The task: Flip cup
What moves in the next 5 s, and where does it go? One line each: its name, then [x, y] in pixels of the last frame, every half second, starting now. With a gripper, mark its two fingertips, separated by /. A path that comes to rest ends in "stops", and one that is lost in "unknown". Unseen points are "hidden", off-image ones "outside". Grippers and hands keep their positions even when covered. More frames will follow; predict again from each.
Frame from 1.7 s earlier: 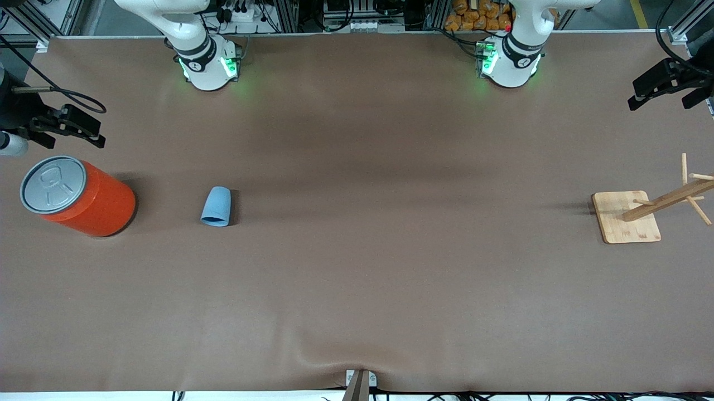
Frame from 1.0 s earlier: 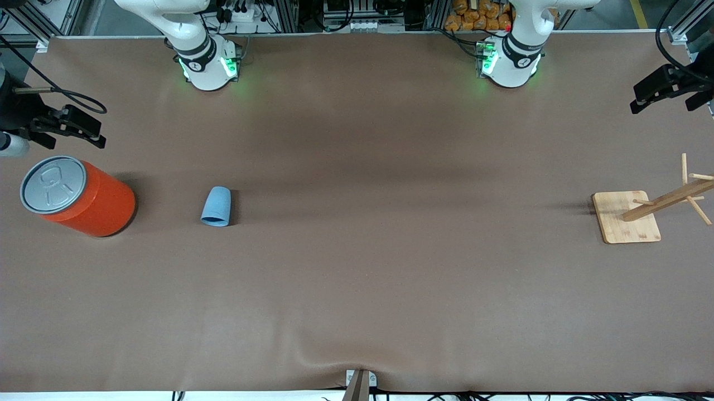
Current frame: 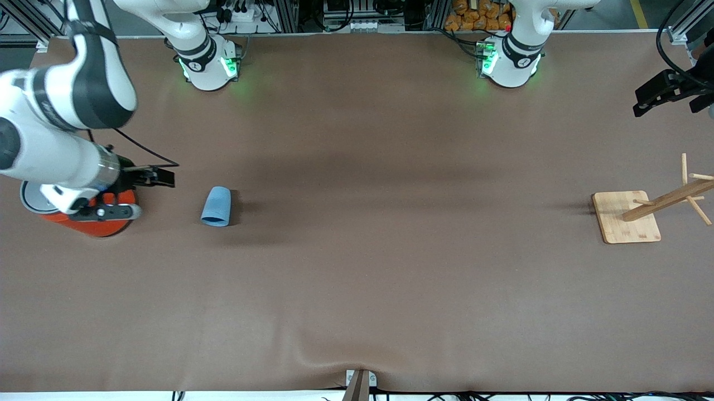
blue cup: [216, 206] [216, 206] [216, 206] [217, 208] [228, 211] [287, 211] [355, 203] [386, 193] stops
robot's left gripper: [637, 113]/[689, 109] [647, 113]/[699, 107] [653, 112]/[706, 106] [654, 112]/[706, 106] [654, 112]/[706, 106] [654, 112]/[706, 105] [654, 112]/[706, 105] [653, 112]/[706, 105] stops
robot's right gripper: [135, 185]/[172, 183] [176, 195]/[208, 192] [193, 200]/[223, 197] [202, 208]/[229, 205] [209, 213]/[232, 210] [263, 217]/[289, 205] [357, 216]/[370, 195] [387, 207]/[388, 186] [390, 201]/[391, 182] stops

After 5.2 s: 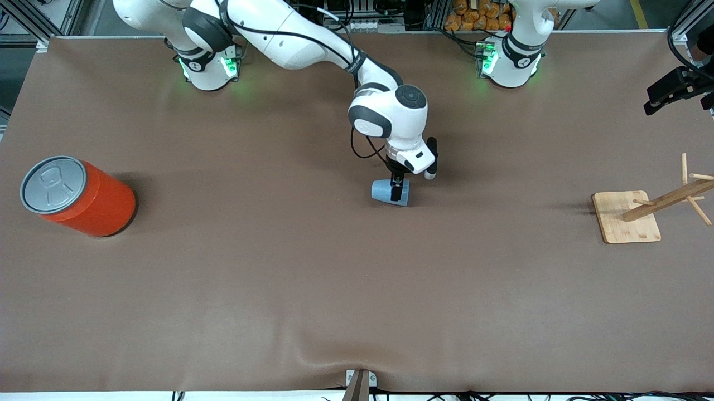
robot's left gripper: [648, 111]/[700, 106] [607, 129]/[650, 128] [520, 163]/[554, 167] [441, 182]/[470, 188] [422, 184]/[446, 188] [415, 182]/[433, 185] [408, 185]/[421, 188] [404, 185]/[415, 188] [402, 187]/[412, 190] [397, 187]/[405, 189] [392, 186]/[395, 187]
robot's right gripper: [394, 200]/[395, 176] [379, 202]/[383, 177] [302, 234]/[322, 206] [180, 249]/[223, 224] [109, 240]/[161, 229] [88, 210]/[136, 215] [78, 185]/[124, 192] [90, 172]/[132, 178] [39, 168]/[86, 171] [35, 161]/[83, 164] [27, 160]/[76, 163]

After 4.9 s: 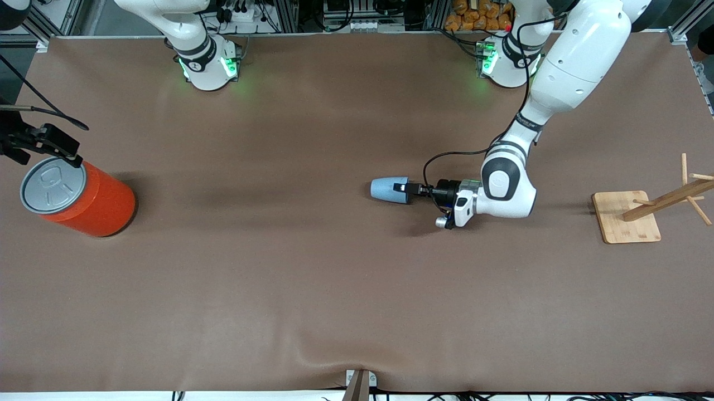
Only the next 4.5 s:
blue cup: [390, 190] [395, 194] [459, 213] [523, 232] [547, 239] [535, 242] stops
robot's left gripper: [393, 187]/[397, 187] [394, 191]/[394, 191] [425, 205]/[425, 205] [514, 232]/[515, 231] [543, 240]/[544, 240] [532, 241]/[535, 240] [526, 239]/[550, 237] [566, 217]/[608, 217] [593, 164]/[642, 162] [594, 144]/[642, 142]

